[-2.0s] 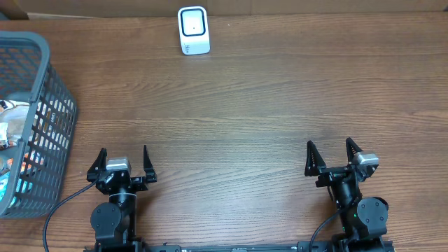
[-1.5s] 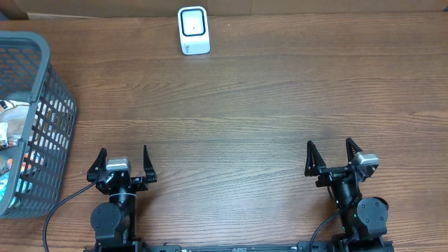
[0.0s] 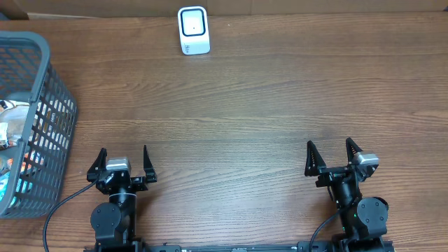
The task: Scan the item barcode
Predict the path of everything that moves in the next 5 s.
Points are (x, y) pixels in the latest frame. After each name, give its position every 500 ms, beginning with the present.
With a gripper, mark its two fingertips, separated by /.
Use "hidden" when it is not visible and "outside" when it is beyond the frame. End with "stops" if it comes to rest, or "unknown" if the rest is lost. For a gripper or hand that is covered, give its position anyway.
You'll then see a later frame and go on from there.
robot's left gripper: (105, 149)/(143, 146) (111, 147)/(150, 147) (100, 112)/(144, 116) (92, 82)/(138, 83) (47, 85)/(95, 72) (15, 83)/(63, 65) (11, 85)/(60, 66) (12, 85)/(60, 67) (7, 76)/(57, 60) outside/(39, 48) outside/(42, 56)

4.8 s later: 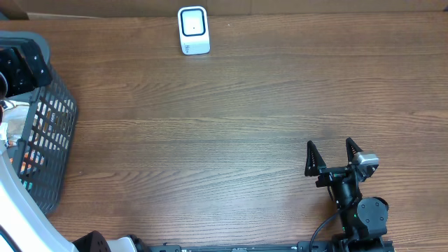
robot's left gripper: outside/(40, 54) outside/(47, 54) outside/(49, 57) outside/(49, 57) outside/(46, 56) outside/(10, 70) outside/(4, 97) outside/(12, 100) outside/(21, 105) (1, 126)/(25, 103) (8, 130)/(31, 108)

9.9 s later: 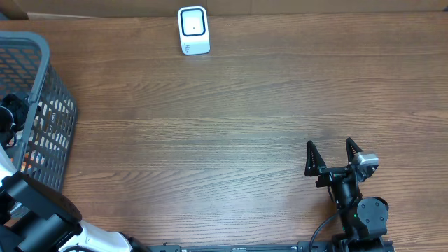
cream and brown snack pouch: (22, 124) (22, 124) (24, 124) (29, 124) (29, 124) (29, 124) (28, 123) (23, 117) (9, 90) (45, 68) (155, 73)
robot's left gripper: (16, 129)/(39, 107) (15, 127)/(40, 104) (19, 129)/(43, 108) (37, 132)/(59, 111) (29, 147)/(48, 119) (40, 137)/(47, 127) (42, 132)/(43, 130) (17, 120)/(18, 118) outside (3, 80)/(5, 79) (151, 92)/(153, 92)

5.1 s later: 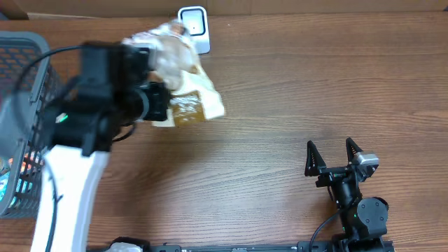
cream and brown snack pouch: (176, 74) (216, 106) (224, 135) stops
robot's left gripper: (168, 94)/(169, 94) (208, 115)/(209, 115) (204, 120)/(228, 125) (176, 77)/(207, 78) (83, 74)/(115, 61) (32, 90)/(63, 69) outside/(29, 76) (2, 101)/(32, 75) (27, 88)/(61, 68) (32, 92)/(65, 72) (33, 92)/(66, 73)

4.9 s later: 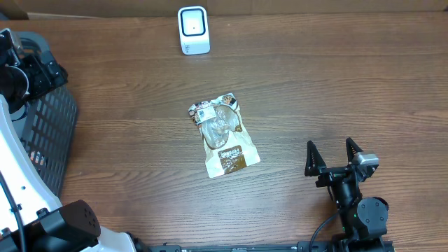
robot's left gripper: (33, 92)/(66, 73) (33, 94)/(66, 74) (16, 83)/(55, 62) outside/(14, 99) (2, 161)/(24, 132) (8, 168)/(30, 143) (8, 174)/(28, 152) (20, 162)/(22, 160) (26, 147)/(36, 136) (11, 137)/(29, 112) (39, 161)/(53, 141)

